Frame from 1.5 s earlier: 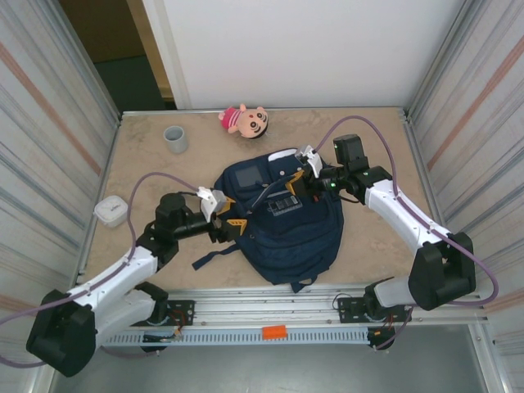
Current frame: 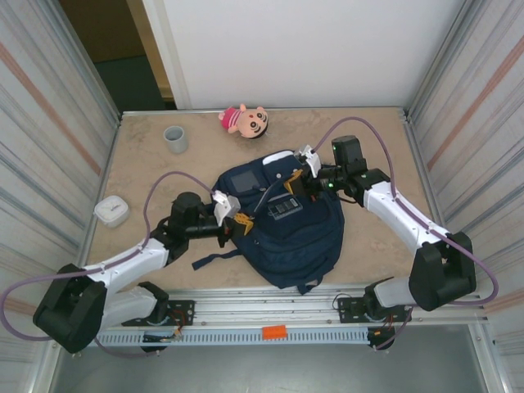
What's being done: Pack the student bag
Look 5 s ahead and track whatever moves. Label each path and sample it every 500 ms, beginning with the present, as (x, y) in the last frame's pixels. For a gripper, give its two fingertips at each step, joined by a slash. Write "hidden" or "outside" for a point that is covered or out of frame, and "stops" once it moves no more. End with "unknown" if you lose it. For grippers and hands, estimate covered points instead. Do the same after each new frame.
navy blue backpack: (283, 218) (282, 216) (280, 214) (280, 213) (280, 212) (283, 210) (289, 204) stops
left gripper: (253, 224)/(252, 221) (251, 224)/(250, 221) (249, 224)/(248, 221) (252, 227)/(251, 224) (261, 234)/(260, 231) (276, 247)/(271, 238) (271, 237)/(262, 208) (277, 229)/(276, 220) (282, 224)/(282, 221) stops
right gripper: (284, 184)/(287, 179) (276, 196)/(284, 198) (267, 207)/(280, 216) (263, 214)/(278, 226) (266, 214)/(276, 223) (273, 210)/(277, 214) (287, 203)/(289, 207) (295, 206)/(297, 210) (307, 214)/(308, 220) (300, 222)/(302, 227) (293, 229)/(296, 234)

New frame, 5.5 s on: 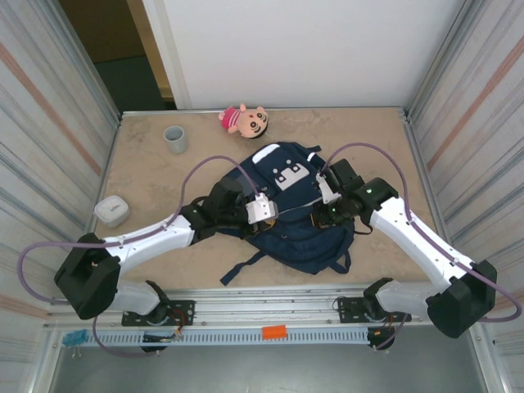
navy blue backpack: (288, 207) (287, 208) (287, 208) (291, 207) (292, 206) (292, 206) (290, 206) (283, 206) (269, 205) stops
left gripper: (275, 223)/(274, 219) (252, 221)/(251, 215) (253, 224)/(252, 220) (253, 197)/(252, 192) (246, 200)/(255, 186) (253, 219)/(262, 202) (258, 224)/(263, 208) (250, 217)/(253, 210) (229, 219)/(234, 208) (249, 197)/(236, 188) (280, 222)/(278, 214)
right gripper: (312, 220)/(314, 225) (309, 222)/(310, 227) (300, 228)/(301, 233) (281, 228)/(283, 233) (273, 228)/(274, 233) (273, 228)/(274, 233) (275, 227)/(277, 232) (287, 223)/(288, 228) (296, 224)/(297, 229) stops

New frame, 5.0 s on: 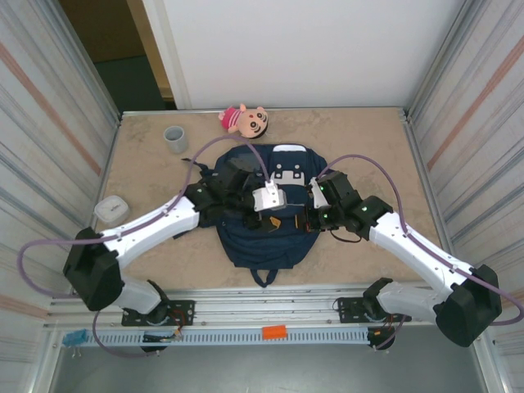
left gripper: (280, 222)/(278, 214) (289, 217)/(288, 214) (289, 215)/(288, 212) (286, 215)/(285, 211) (281, 214)/(281, 211) (277, 214)/(276, 211) (273, 216)/(272, 213) (271, 221)/(270, 216) (290, 225)/(287, 211) (230, 190)/(194, 178) (199, 200)/(158, 194)
right gripper: (296, 221)/(296, 226) (298, 219)/(299, 224) (308, 211)/(309, 215) (307, 206)/(308, 211) (304, 207)/(305, 211) (301, 204)/(302, 208) (303, 202)/(304, 206) (322, 194)/(322, 200) (331, 191)/(333, 197) (356, 182)/(359, 189) (349, 198)/(351, 204)

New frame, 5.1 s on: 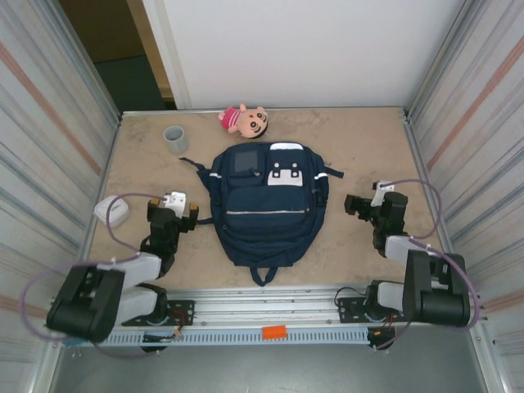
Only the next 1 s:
left gripper: (196, 205)/(155, 201) (191, 192)/(149, 191) (187, 182)/(145, 183)
right gripper: (346, 202)/(347, 209) (344, 192)/(345, 200) (343, 183)/(343, 192)

